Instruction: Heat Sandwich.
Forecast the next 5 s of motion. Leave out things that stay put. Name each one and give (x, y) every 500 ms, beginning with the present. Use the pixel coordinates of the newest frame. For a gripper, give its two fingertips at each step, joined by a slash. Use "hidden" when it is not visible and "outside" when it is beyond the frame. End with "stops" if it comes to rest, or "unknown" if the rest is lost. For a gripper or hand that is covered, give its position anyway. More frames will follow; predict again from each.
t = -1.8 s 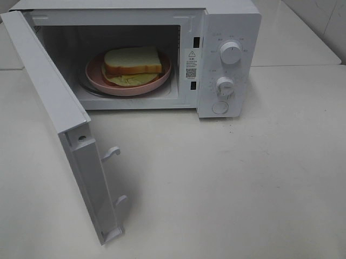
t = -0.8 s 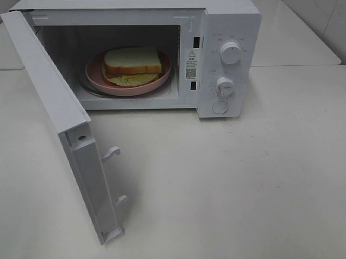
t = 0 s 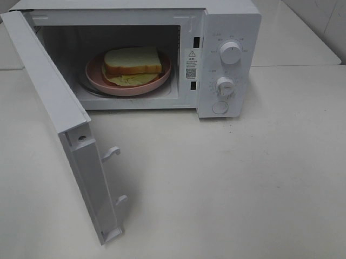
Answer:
white microwave door: (58, 119) (58, 119) (58, 119) (58, 119) (58, 119) (58, 119) (58, 119) (58, 119) (62, 117) (82, 106) (101, 93)

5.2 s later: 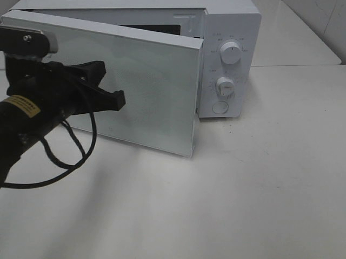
white microwave door: (109, 84) (113, 70) (113, 69) (113, 69) (114, 67) stops
left gripper: (97, 66)/(103, 68) (128, 52)/(134, 53) (153, 45)/(159, 46) (162, 43)/(168, 44) (168, 42)/(174, 43) (171, 44)/(177, 45) (172, 49)/(178, 50) (173, 54)/(179, 55) (171, 69)/(177, 69) (165, 99)/(170, 96) (146, 124)/(151, 118)

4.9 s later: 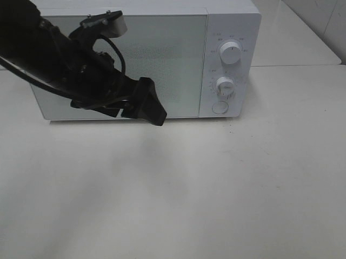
left gripper: (159, 123)/(164, 118) (94, 127)/(100, 120) (17, 121)/(22, 114) outside outside outside outside outside outside outside outside

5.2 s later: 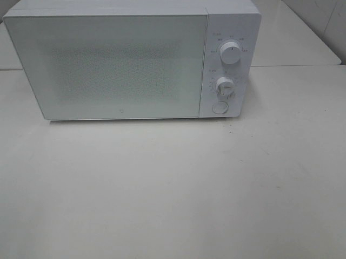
right gripper: outside outside outside outside outside (328, 60)/(345, 60) (313, 63)/(341, 62) (297, 71)/(328, 72) (268, 82)/(302, 85) (239, 100)/(275, 103) (227, 101)/(262, 103)

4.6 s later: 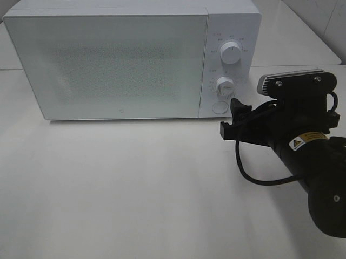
right gripper: (234, 104)/(270, 106) (225, 100)/(260, 102) (216, 96)/(250, 97) (210, 87)/(243, 90) (210, 84)/(238, 87) (216, 85)/(235, 87) (216, 85)/(234, 87) (218, 84)/(233, 89) (220, 81)/(230, 92) (222, 79)/(228, 95) (226, 78)/(225, 95)

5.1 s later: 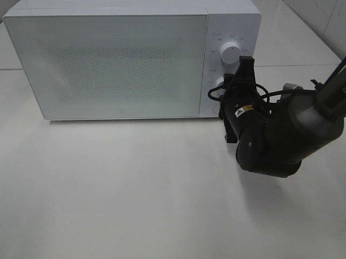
right gripper: (227, 78)/(224, 96) (227, 78)/(224, 99) (227, 77)/(223, 103) (226, 75)/(222, 106) (226, 81)/(224, 117) (212, 98)/(218, 112) (219, 120)/(224, 125) (230, 150)/(235, 158) (268, 160)/(276, 173) outside outside

